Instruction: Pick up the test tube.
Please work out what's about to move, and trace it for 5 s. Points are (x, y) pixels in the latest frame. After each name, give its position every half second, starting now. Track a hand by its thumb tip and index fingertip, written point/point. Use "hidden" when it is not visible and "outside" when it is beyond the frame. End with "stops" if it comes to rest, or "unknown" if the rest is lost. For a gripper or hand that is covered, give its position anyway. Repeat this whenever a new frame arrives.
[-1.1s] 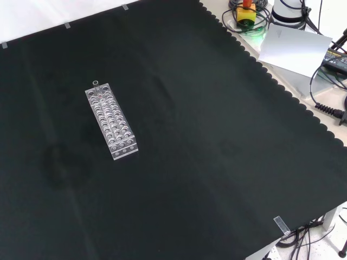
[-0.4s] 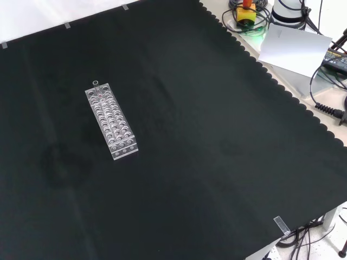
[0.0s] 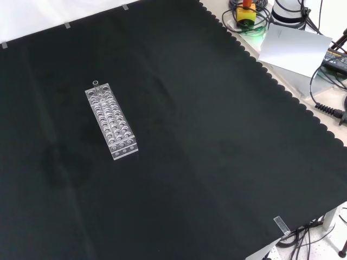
five-fingered robot hand: outside outside (151, 18)/(107, 5) (140, 33)/(96, 22) (128, 51)/(85, 44) (118, 69)/(78, 65) (117, 77)/(80, 75) (119, 81)/(83, 83) (121, 86)/(86, 89) (120, 89)/(89, 91) (116, 89)/(93, 89)

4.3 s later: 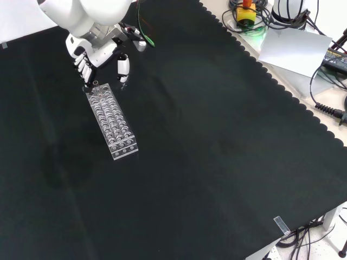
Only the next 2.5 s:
clear glass test tube: (100, 96) (103, 97) (105, 97) (107, 98) (103, 90) (99, 83)
five-fingered robot hand: (121, 88)/(87, 91) (118, 89)/(92, 90) (114, 89)/(96, 89) (111, 90)/(100, 88) (107, 82)/(95, 78) (104, 75)/(91, 71)

